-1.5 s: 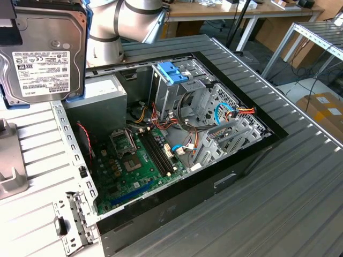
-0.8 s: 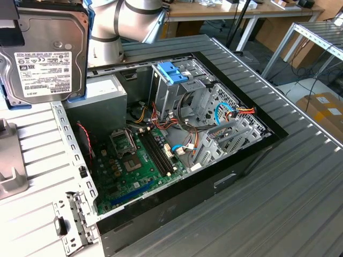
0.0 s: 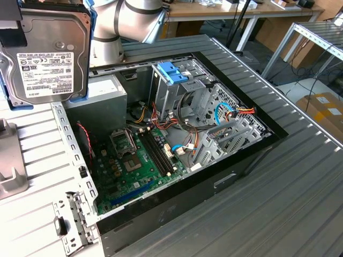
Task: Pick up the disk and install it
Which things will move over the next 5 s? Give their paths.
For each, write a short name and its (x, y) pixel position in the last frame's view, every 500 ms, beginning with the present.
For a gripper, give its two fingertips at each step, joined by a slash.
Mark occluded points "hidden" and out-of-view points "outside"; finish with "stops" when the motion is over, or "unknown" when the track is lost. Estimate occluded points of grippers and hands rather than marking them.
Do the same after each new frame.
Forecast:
hard disk in blue caddy: (45, 54) (47, 54) (49, 55) (50, 55) (52, 56) (53, 56) (54, 56) (55, 57) (56, 57) stops
black robot gripper: (15, 46)/(16, 39) (17, 46)/(18, 40) (19, 47)/(20, 40) (21, 47)/(22, 41) (23, 48)/(23, 41) (25, 48)/(25, 42) (27, 49)/(27, 42) (29, 49)/(29, 43) (30, 50)/(30, 43) (32, 50)/(32, 43) (34, 50)/(34, 44)

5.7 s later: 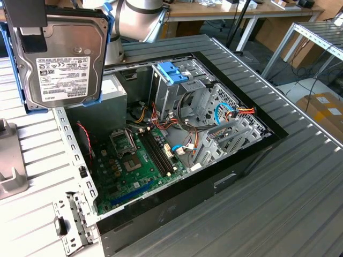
hard disk in blue caddy: (60, 58) (61, 59) (63, 59) (64, 60) (67, 60) (69, 60) (71, 61) (72, 61) (74, 61) (75, 61) (77, 62)
black robot gripper: (36, 51)/(36, 44) (38, 51)/(38, 45) (40, 52)/(39, 45) (42, 52)/(41, 46) (44, 52)/(44, 46) (47, 53)/(46, 46) (49, 53)/(49, 47) (51, 53)/(50, 47) (53, 54)/(52, 47) (55, 54)/(54, 48) (58, 55)/(57, 48)

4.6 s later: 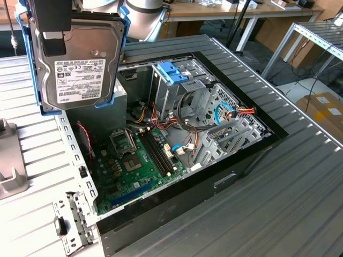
hard disk in blue caddy: (75, 62) (77, 62) (80, 63) (82, 64) (83, 65) (85, 66) (86, 68) (88, 69) (90, 70) (91, 72) (92, 73)
black robot gripper: (56, 54)/(55, 48) (58, 55)/(57, 49) (61, 56)/(60, 50) (63, 57)/(62, 51) (65, 59)/(63, 52) (67, 60)/(65, 54) (69, 62)/(67, 56) (71, 64)/(69, 57) (72, 65)/(70, 59) (74, 67)/(72, 60) (75, 68)/(73, 62)

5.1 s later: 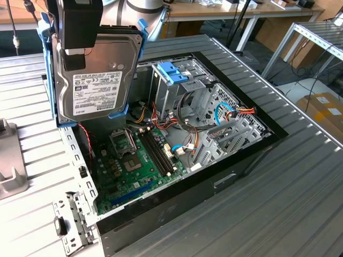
hard disk in blue caddy: (92, 73) (93, 75) (95, 76) (96, 77) (97, 78) (99, 80) (101, 81) (103, 83) (105, 85) (109, 85) (113, 86)
black robot gripper: (76, 69)/(73, 62) (77, 70)/(75, 64) (78, 72)/(76, 65) (80, 73)/(77, 67) (81, 75)/(78, 68) (83, 77)/(80, 70) (85, 79)/(82, 72) (87, 81)/(84, 74) (89, 82)/(86, 76) (95, 83)/(91, 76) (100, 84)/(96, 77)

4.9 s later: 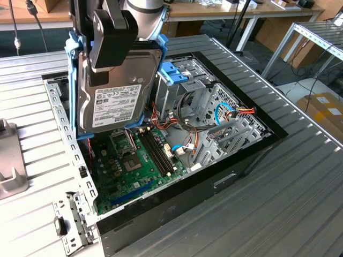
hard disk in blue caddy: (113, 86) (116, 86) (120, 87) (122, 88) (124, 88) (126, 89) (128, 89) (131, 89) (133, 90) (136, 90) (139, 90)
black robot gripper: (99, 84)/(95, 77) (104, 85)/(99, 78) (107, 85)/(103, 78) (110, 86)/(106, 79) (112, 86)/(108, 79) (115, 87)/(110, 80) (118, 87)/(113, 81) (121, 88)/(116, 81) (123, 88)/(118, 81) (126, 89)/(121, 82) (130, 89)/(125, 82)

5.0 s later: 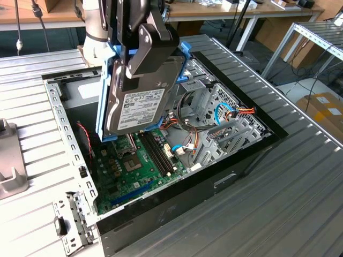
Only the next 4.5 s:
hard disk in blue caddy: (139, 90) (141, 91) (143, 91) (145, 91) (149, 91) (154, 92) (157, 93) (159, 94) (163, 97) (166, 99)
black robot gripper: (130, 89)/(125, 82) (132, 89)/(127, 82) (134, 89)/(129, 82) (137, 89)/(132, 82) (143, 89)/(137, 82) (148, 90)/(142, 83) (152, 90)/(146, 83) (154, 92)/(148, 85) (158, 96)/(153, 89) (161, 99)/(155, 91)

